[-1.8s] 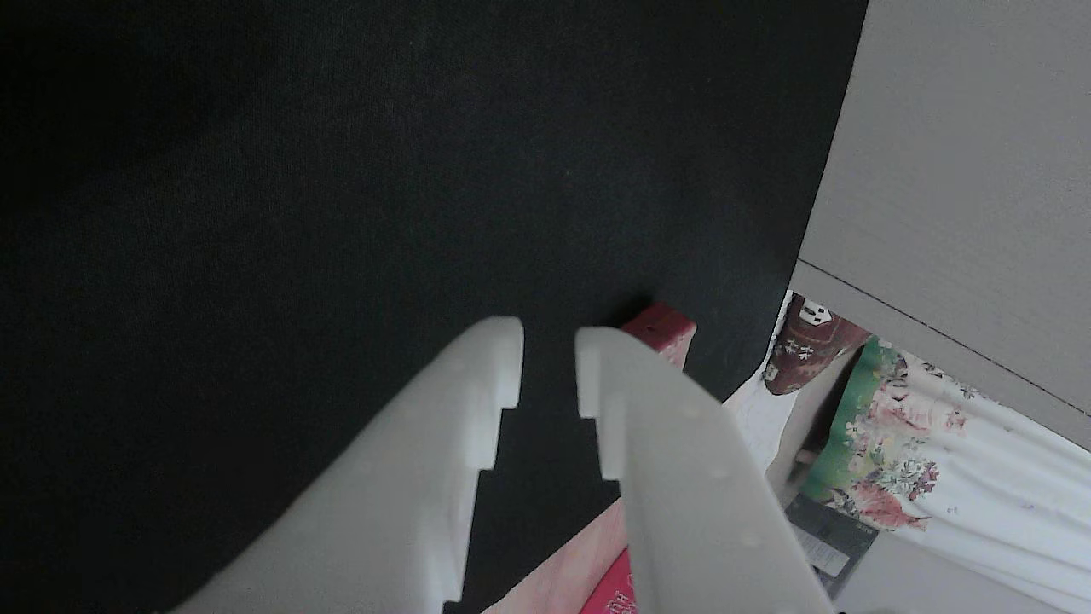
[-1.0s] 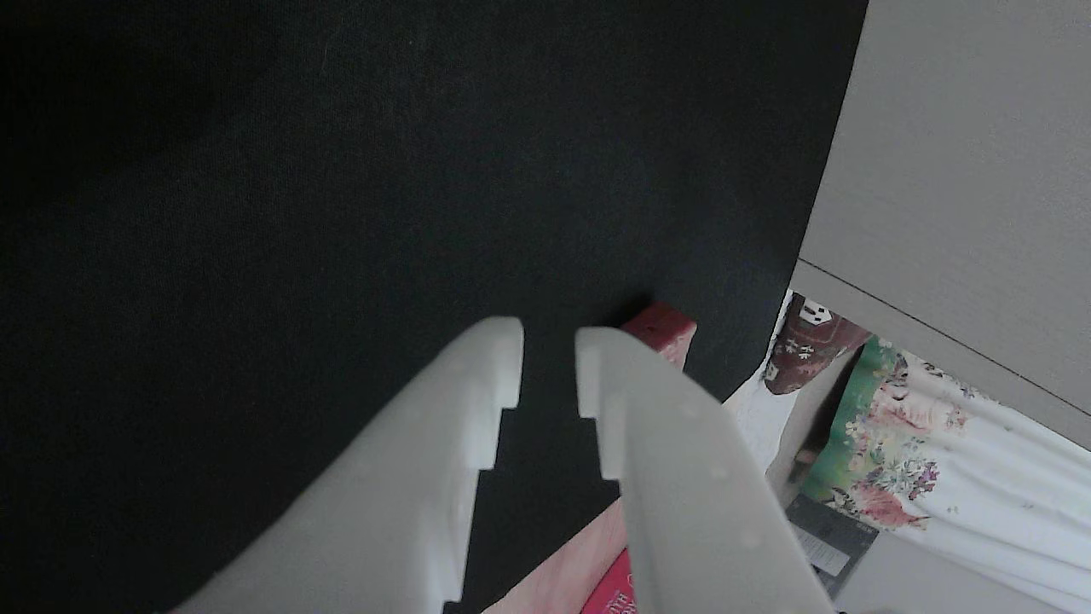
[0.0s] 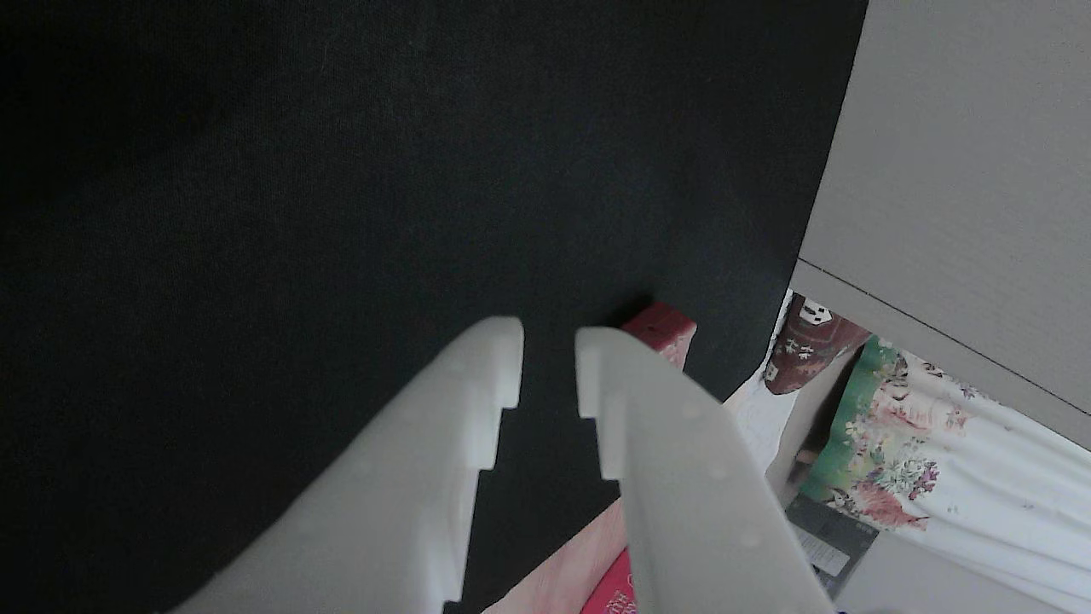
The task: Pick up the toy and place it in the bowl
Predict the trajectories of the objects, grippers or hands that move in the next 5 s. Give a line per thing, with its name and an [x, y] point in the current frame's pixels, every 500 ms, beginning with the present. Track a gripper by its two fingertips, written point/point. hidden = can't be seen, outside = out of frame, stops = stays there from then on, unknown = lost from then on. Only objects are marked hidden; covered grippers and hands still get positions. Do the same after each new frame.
pink toy meat cube: [643, 356] [644, 355] [644, 353] [654, 303] [603, 195] [535, 96] [496, 92] [413, 158] [480, 238] [460, 230] [475, 208]

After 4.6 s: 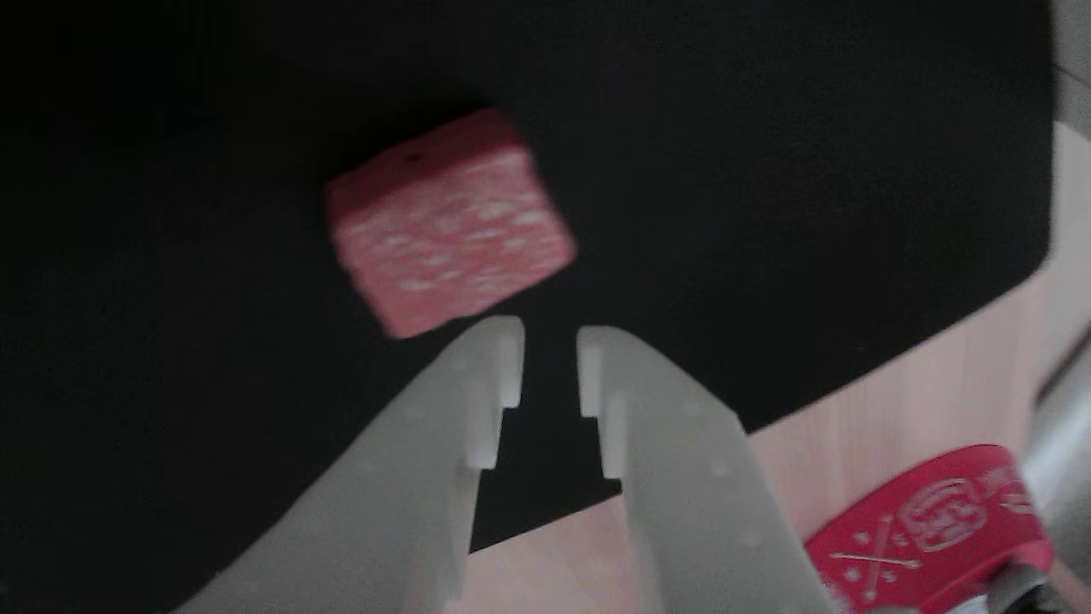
pink toy meat cube: [450, 223] [482, 204] [514, 185] [590, 171] [663, 198] [748, 264] [740, 356] [701, 370] [684, 369] [668, 369] [658, 368]
white gripper: [510, 319]/[590, 329] [510, 319]/[590, 329] [510, 319]/[590, 329] [510, 319]/[590, 329] [510, 320]/[831, 345] [510, 321]/[975, 355] [510, 321]/[975, 355] [510, 319]/[975, 355] [506, 318]/[914, 348] [503, 318]/[853, 342] [501, 317]/[817, 338]

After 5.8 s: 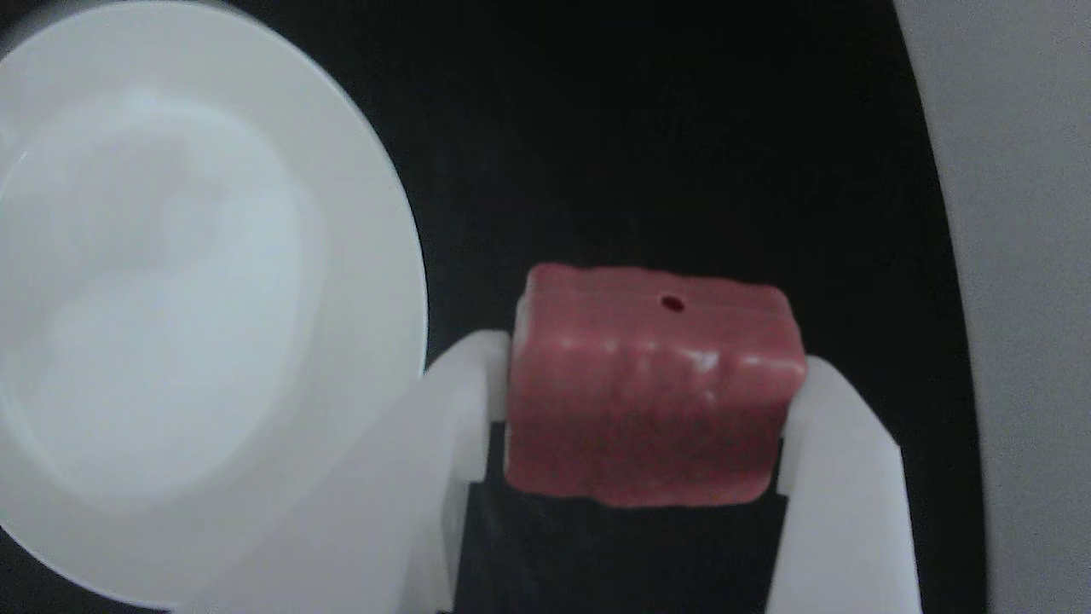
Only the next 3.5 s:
pink toy meat cube: [651, 385] [650, 304] [649, 223] [546, 150] [138, 118] hidden hidden hidden
white gripper: [498, 334]/[810, 358] [501, 334]/[827, 355] [504, 334]/[844, 352] [506, 334]/[807, 349] [506, 333]/[604, 343] [506, 326]/[593, 337] stops

